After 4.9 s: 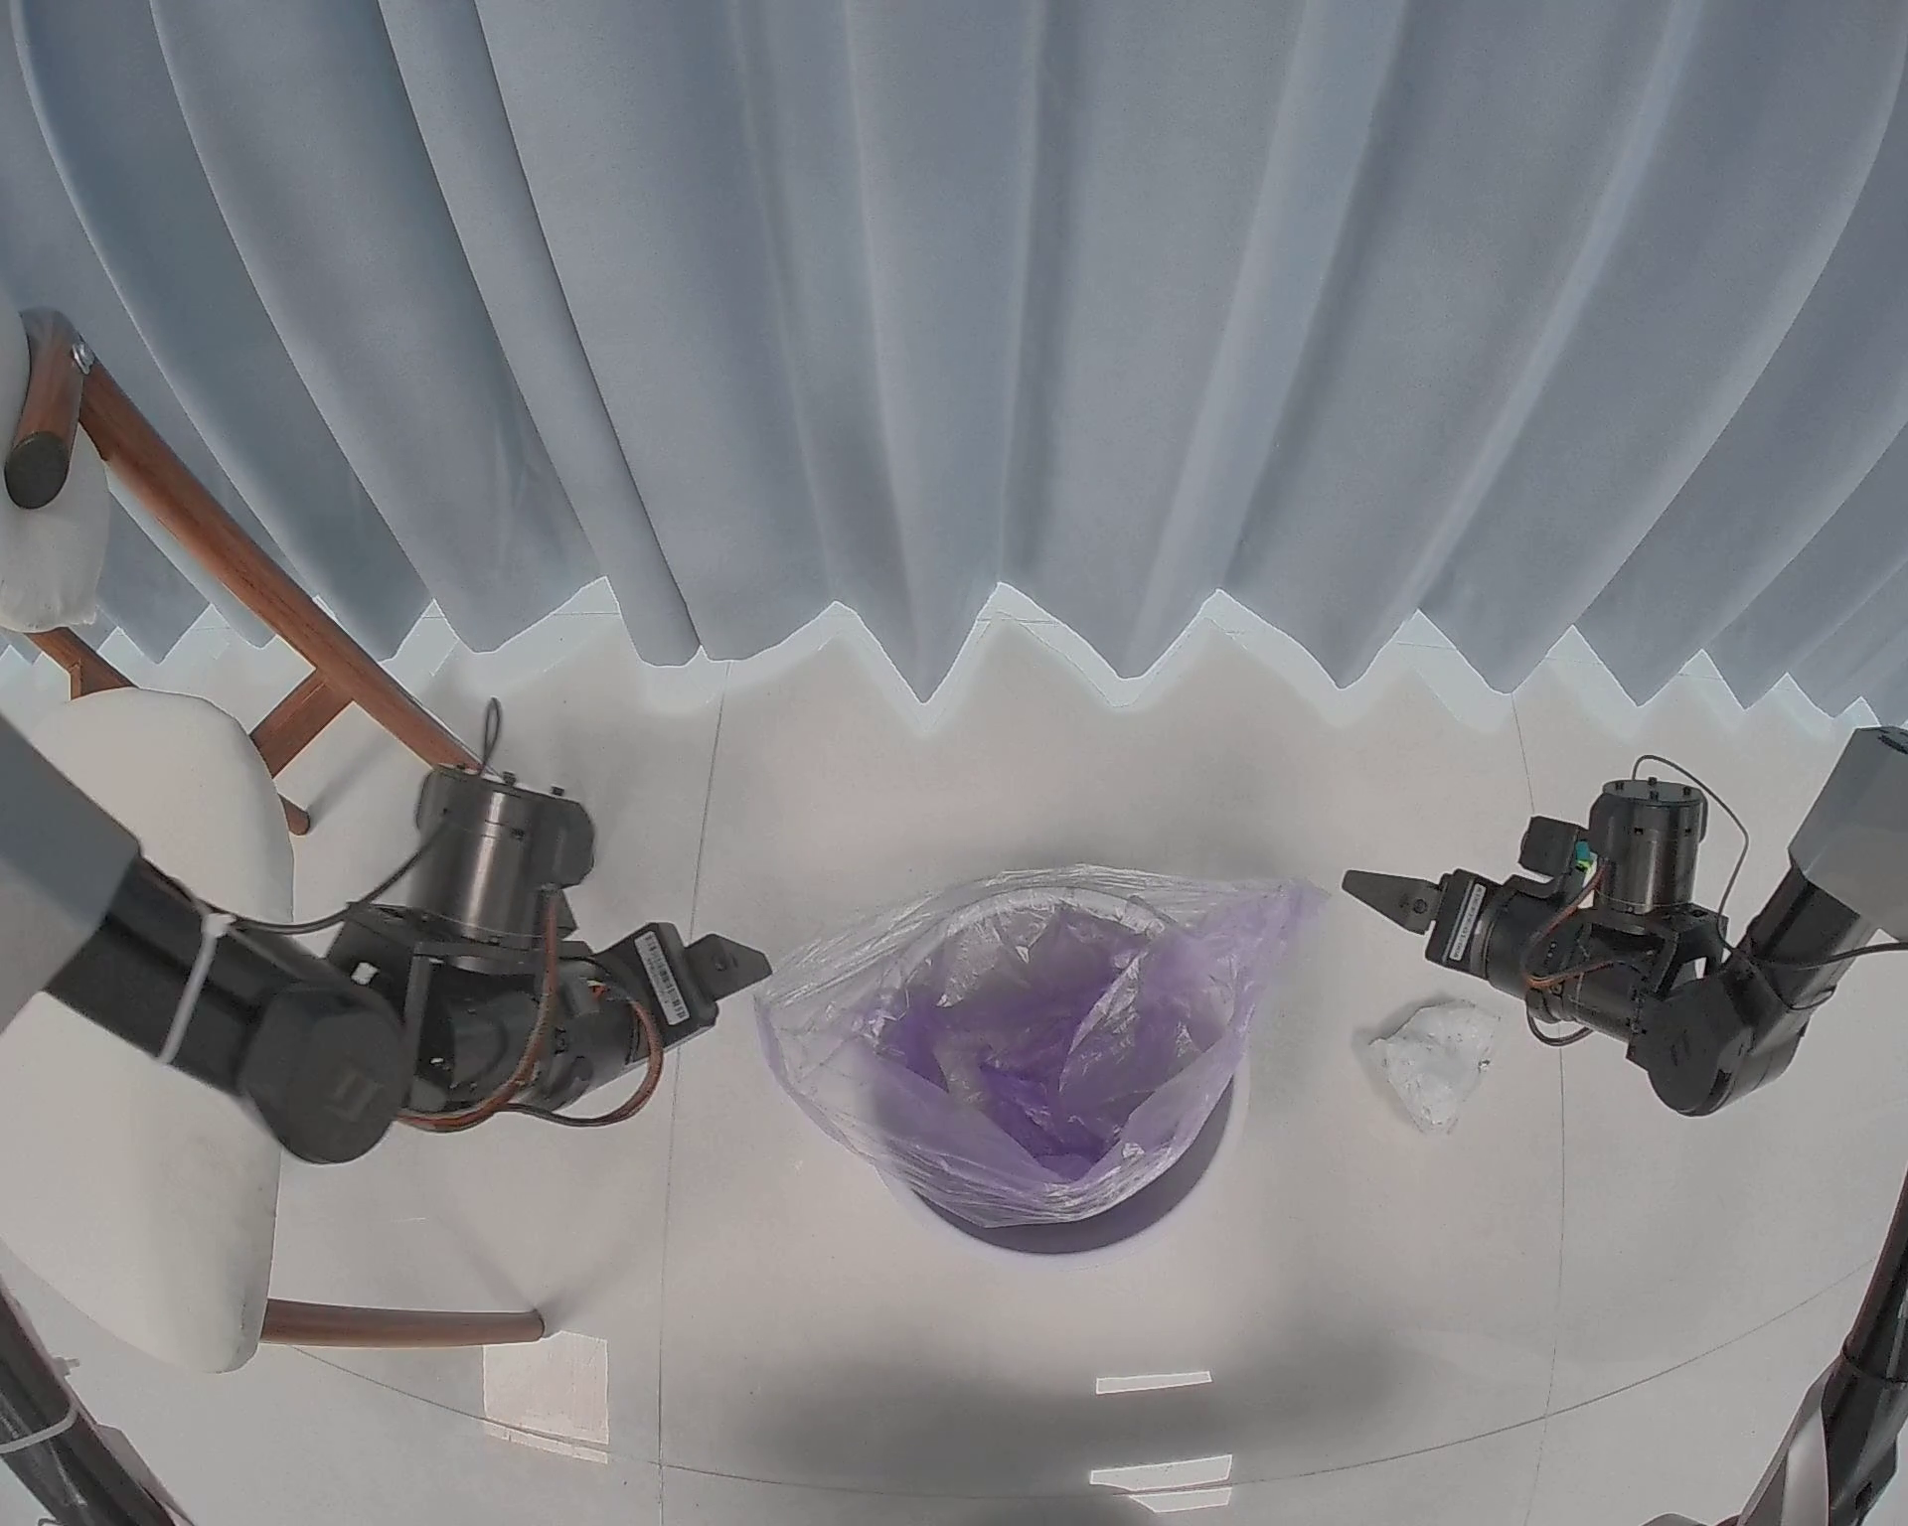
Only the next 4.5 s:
purple plastic bag: (1035, 1034) (1035, 1034) (1035, 1034) (1030, 1037) (1036, 1035) (1048, 1061) (1062, 1094) (1070, 1118) (1055, 1103) (1038, 1088)
robot's left gripper: (630, 1045)/(762, 973) (505, 1150)/(625, 1089) (424, 1196)/(503, 1123) (518, 1182)/(598, 1096) (827, 1178)/(945, 1086) (957, 1144)/(989, 1116) (888, 1256)/(894, 1253) (849, 1341)/(856, 1340) (836, 1317)/(843, 1317) (834, 1276)/(841, 1276)
robot's right gripper: (1353, 888)/(1439, 918) (1355, 873)/(1432, 934) (1262, 870)/(1353, 945) (1207, 890)/(1280, 939) (1268, 921)/(1274, 924) (1283, 945)/(1290, 948) (1328, 1100)/(1334, 1101) (1328, 1190)/(1335, 1191) (1299, 1174)/(1306, 1175) (1261, 1136)/(1267, 1137)

